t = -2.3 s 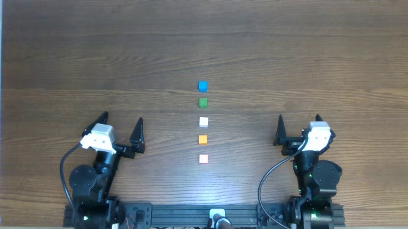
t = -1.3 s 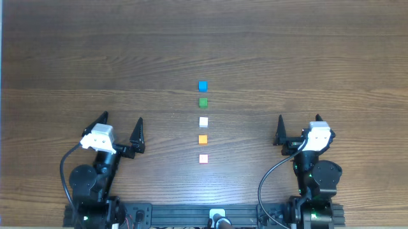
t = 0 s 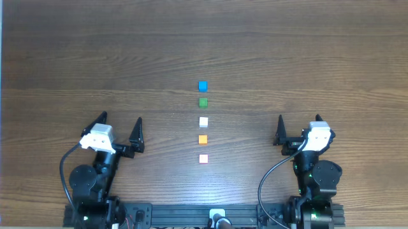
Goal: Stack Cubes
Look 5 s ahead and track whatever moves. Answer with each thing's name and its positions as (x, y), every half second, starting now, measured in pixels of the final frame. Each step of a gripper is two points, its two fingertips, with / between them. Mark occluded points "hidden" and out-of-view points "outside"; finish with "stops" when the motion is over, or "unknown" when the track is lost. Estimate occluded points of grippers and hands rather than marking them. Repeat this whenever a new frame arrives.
robot's left gripper: (107, 113)/(139, 119) (104, 110)/(135, 115) (154, 82)/(179, 102) (192, 140)/(221, 137) (194, 160)/(221, 154) (193, 161)/(218, 156) (197, 158)/(221, 156) (199, 160)/(214, 160) (203, 160)/(209, 160) (201, 158)/(207, 158) (204, 122)/(211, 121)

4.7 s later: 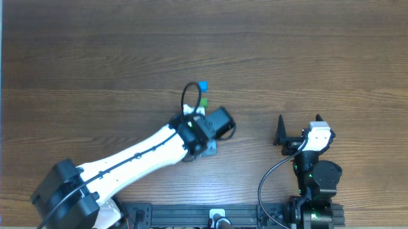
robot's left gripper: (196, 149)/(203, 148) (201, 122)/(207, 121) (202, 121)/(209, 121) (201, 122)/(207, 121) (201, 123)/(207, 122) (202, 122)/(208, 122) (197, 122)/(212, 121) (197, 132)/(217, 131) (199, 144)/(213, 143) (204, 143)/(209, 143) (205, 124)/(211, 123)

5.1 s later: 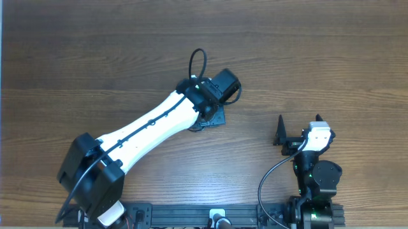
robot's left gripper: (205, 121)/(211, 120) (205, 118)/(211, 117) (203, 120)/(209, 120) (202, 121)/(208, 120) (201, 122)/(209, 121) (192, 119)/(216, 115) (145, 62)/(172, 48) (90, 86)/(119, 80) (87, 107)/(124, 110) (102, 110)/(136, 117) (108, 113)/(140, 120)

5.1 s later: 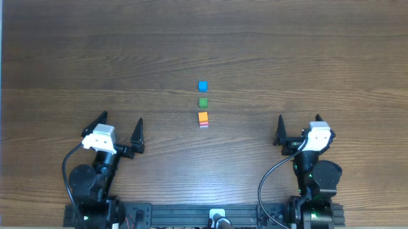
robot's right gripper: (282, 116)/(315, 115) (281, 116)/(315, 115) (282, 113)/(316, 112) (287, 104)/(324, 103) (278, 49)/(312, 49) (220, 57)/(250, 57) (194, 89)/(222, 89) (190, 100)/(216, 100) (197, 102)/(213, 101) (201, 103)/(206, 102) (201, 100)/(205, 99)

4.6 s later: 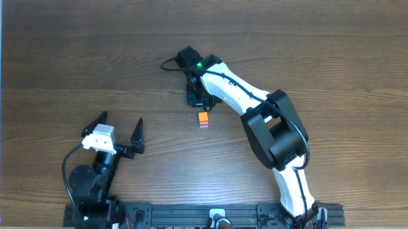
robot's right gripper: (202, 103)/(206, 102) (199, 95)/(203, 95) (204, 92)/(209, 92) (203, 113)/(208, 112) (200, 113)/(205, 113) (200, 114)/(205, 113) (200, 114)/(205, 114) (192, 115)/(214, 114) (185, 94)/(214, 92) (193, 86)/(218, 84) (193, 87)/(216, 85)

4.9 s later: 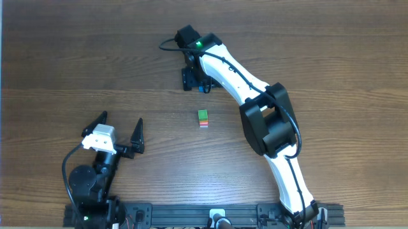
robot's right gripper: (193, 87)/(216, 84) (194, 88)/(214, 86) (199, 89)/(209, 88) (202, 89)/(206, 88) (203, 79)/(207, 79) (205, 99)/(210, 98) (199, 112)/(204, 112) stops

